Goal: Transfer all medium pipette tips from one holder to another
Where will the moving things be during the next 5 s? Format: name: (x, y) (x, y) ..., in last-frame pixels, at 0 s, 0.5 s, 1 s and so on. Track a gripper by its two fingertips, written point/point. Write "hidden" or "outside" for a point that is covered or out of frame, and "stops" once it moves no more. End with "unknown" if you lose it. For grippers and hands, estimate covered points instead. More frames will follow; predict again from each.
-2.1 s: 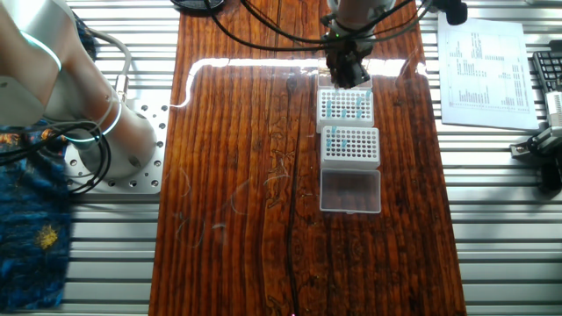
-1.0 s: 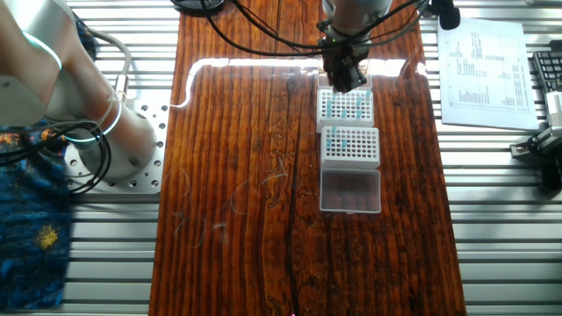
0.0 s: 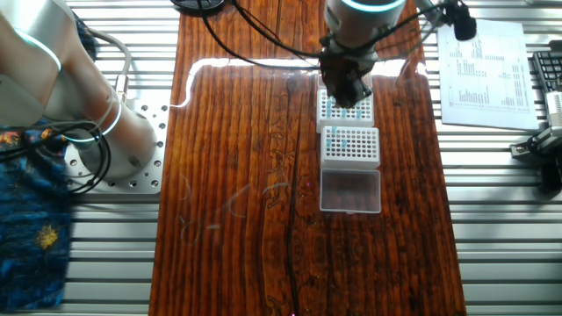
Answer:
blue pipette tip: (334, 131) (334, 131) (334, 131) (334, 131) (334, 131) (334, 131) (335, 130) (339, 118) (342, 94) stops
gripper: (331, 103)/(337, 110) (328, 121)/(334, 128) (327, 121)/(332, 128) (328, 124)/(333, 132) (331, 125)/(336, 132) (332, 126)/(336, 132) (335, 127)/(337, 129) (340, 111)/(342, 113) (343, 75)/(345, 77) (343, 79)/(345, 81) (344, 88)/(346, 90)

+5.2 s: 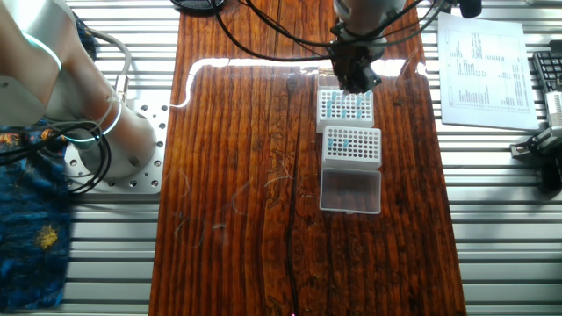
gripper: (345, 90)/(346, 91) (344, 90)/(346, 92) (344, 90)/(345, 92) (342, 91)/(343, 93) (342, 93)/(344, 94) (342, 93)/(344, 95) (340, 89)/(346, 96) (343, 90)/(344, 92) (343, 91)/(343, 91) (343, 101)/(343, 101) (338, 125)/(342, 129)

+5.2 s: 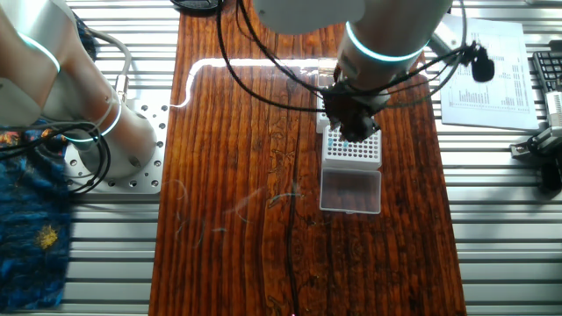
blue pipette tip: (330, 142) (330, 142) (330, 142) (330, 142) (330, 142) (333, 143) (338, 123) (344, 97) (348, 72) (347, 70) (346, 76)
gripper: (336, 130)/(343, 137) (333, 137)/(339, 144) (331, 136)/(336, 144) (332, 138)/(336, 146) (333, 140)/(334, 143) (334, 138)/(335, 140) (337, 125)/(338, 127) (346, 83)/(348, 85) (350, 63)/(351, 65) (348, 66)/(350, 68) (349, 72)/(350, 74)

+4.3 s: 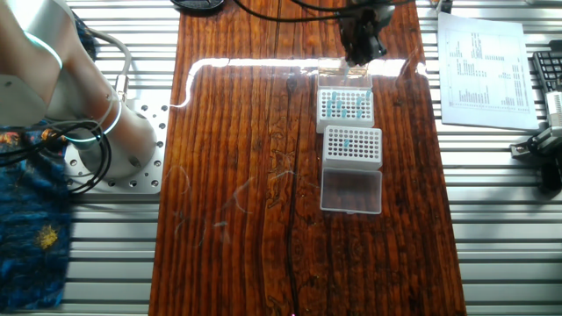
blue pipette tip: (348, 68) (346, 75) (347, 79) (346, 83) (344, 87) (346, 88) (346, 89) (345, 92) (343, 96) (343, 96) hidden
gripper: (350, 64)/(351, 66) (348, 72)/(349, 74) (349, 78)/(350, 79) (347, 83)/(349, 85) (348, 83)/(350, 85) (349, 83)/(351, 85) (349, 85)/(350, 87) (347, 83)/(353, 89) (348, 83)/(354, 90) (345, 96)/(345, 96) (322, 101)/(322, 101)

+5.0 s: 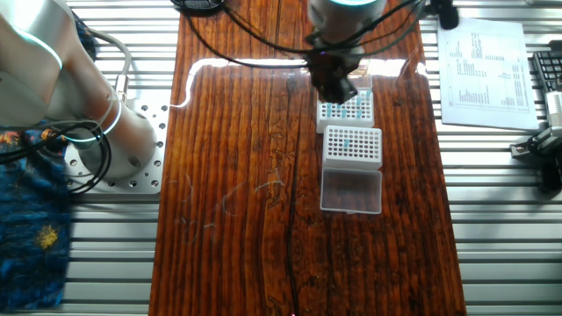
blue pipette tip: (346, 143) (346, 143) (346, 143) (346, 143) (346, 143) (346, 143) (346, 143) (347, 144) (350, 137) (355, 112) (361, 79)
gripper: (324, 100)/(324, 100) (323, 106)/(327, 111) (336, 119)/(341, 126) (349, 130)/(356, 137) (348, 136)/(354, 142) (346, 138)/(353, 145) (346, 139)/(352, 145) (349, 141)/(351, 143) (353, 132)/(354, 134) (362, 96)/(364, 98) (361, 69)/(363, 71)

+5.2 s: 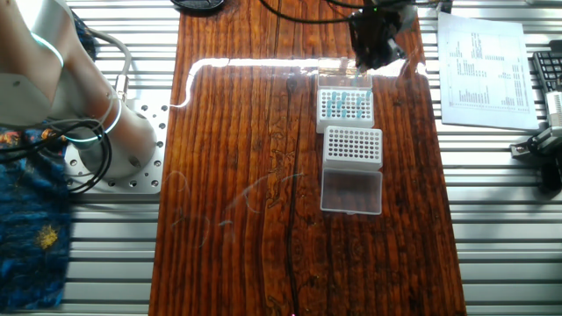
blue pipette tip: (359, 74) (363, 83) (369, 91) (373, 98) (374, 100) (374, 101) (369, 95) (368, 95) (368, 95) hidden hidden
gripper: (360, 69)/(362, 71) (365, 85)/(367, 87) (370, 92)/(372, 94) (377, 92)/(379, 93) (377, 95)/(379, 97) (377, 97)/(379, 98) (377, 97)/(379, 99) (375, 94)/(381, 101) (377, 97)/(380, 101) (371, 116)/(371, 116) (364, 122)/(364, 122)

